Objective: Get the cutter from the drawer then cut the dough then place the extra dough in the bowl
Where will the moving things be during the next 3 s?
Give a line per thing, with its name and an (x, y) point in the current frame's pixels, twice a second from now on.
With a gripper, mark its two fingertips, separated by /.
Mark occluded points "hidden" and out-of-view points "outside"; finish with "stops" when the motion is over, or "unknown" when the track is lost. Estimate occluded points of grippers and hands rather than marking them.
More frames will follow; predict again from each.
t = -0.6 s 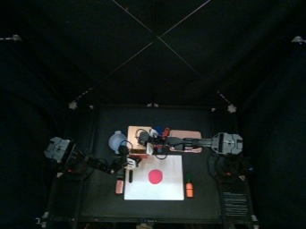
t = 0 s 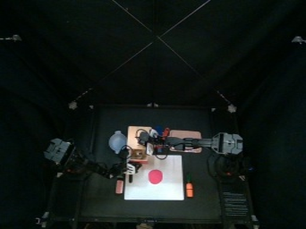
left gripper: (142, 165)/(140, 164) (142, 168)/(141, 167) (142, 170)/(141, 169) (139, 169)/(138, 167) (134, 162)/(134, 160) (131, 160)/(131, 159) (127, 159)/(127, 155)
right gripper: (138, 142)/(138, 144) (138, 142)/(138, 144) (138, 142)/(138, 144) (138, 146)/(138, 148) (138, 152)/(138, 154) (136, 154)/(136, 156) (132, 154)/(132, 157)

